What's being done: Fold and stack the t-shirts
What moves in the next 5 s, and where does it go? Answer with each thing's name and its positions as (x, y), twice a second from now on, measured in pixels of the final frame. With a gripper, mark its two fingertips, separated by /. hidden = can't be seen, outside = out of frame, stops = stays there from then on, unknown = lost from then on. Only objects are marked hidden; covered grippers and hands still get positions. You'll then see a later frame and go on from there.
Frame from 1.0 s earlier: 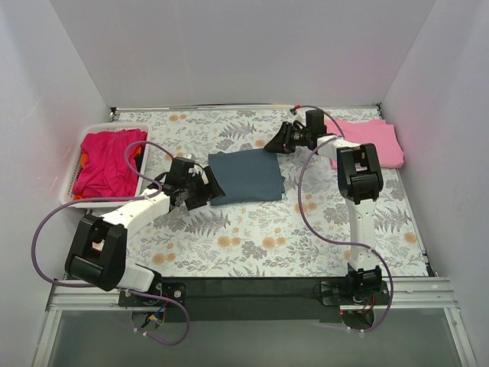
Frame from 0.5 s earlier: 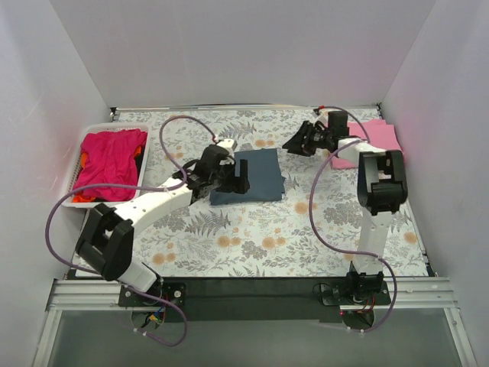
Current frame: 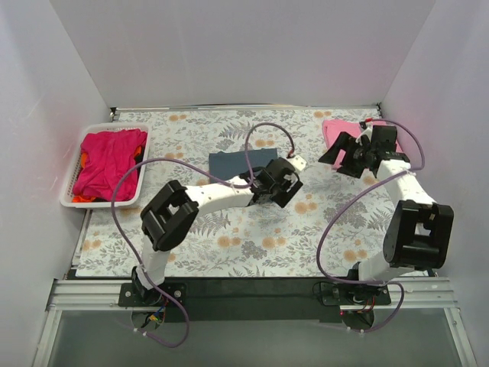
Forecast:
folded dark blue t-shirt: (246, 177) (246, 177) (246, 177) (246, 177) (249, 176) (270, 162) (311, 149) (338, 140) (346, 138) (355, 140) (361, 142)
robot's left gripper: (270, 183)/(285, 197) (276, 192)/(283, 200) (273, 191)/(276, 193) (273, 188)/(276, 190) (278, 188)/(282, 190) (256, 173)/(280, 178) (197, 180)/(222, 178) (196, 185)/(222, 183) stops
robot's right gripper: (319, 160)/(336, 169) (320, 178)/(337, 188) (312, 176)/(327, 187) (273, 176)/(286, 186) (260, 180)/(266, 184) (280, 163)/(283, 163) (333, 130)/(336, 129) (349, 129)/(352, 128) (361, 124)/(364, 123) (376, 134)/(379, 133) (384, 140)/(408, 136)

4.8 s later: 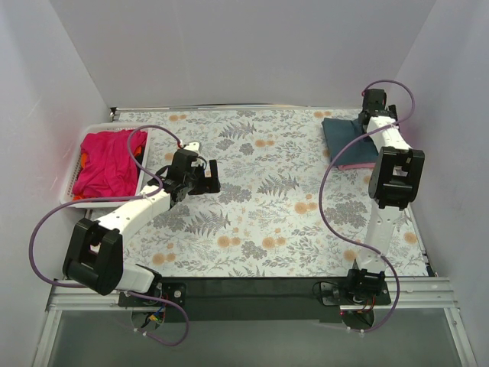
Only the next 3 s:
robot's left gripper: (195, 187)/(220, 185) (195, 187)/(220, 185) (191, 181)/(217, 178) (163, 165)/(191, 157) (114, 190)/(141, 174) (120, 199)/(145, 186) (128, 197)/(154, 183)
robot's right gripper: (379, 139)/(397, 135) (370, 127)/(392, 126) (327, 158)/(339, 161) (344, 139)/(368, 143) (373, 168)/(411, 174) (367, 173)/(405, 176) (357, 172)/(393, 173)

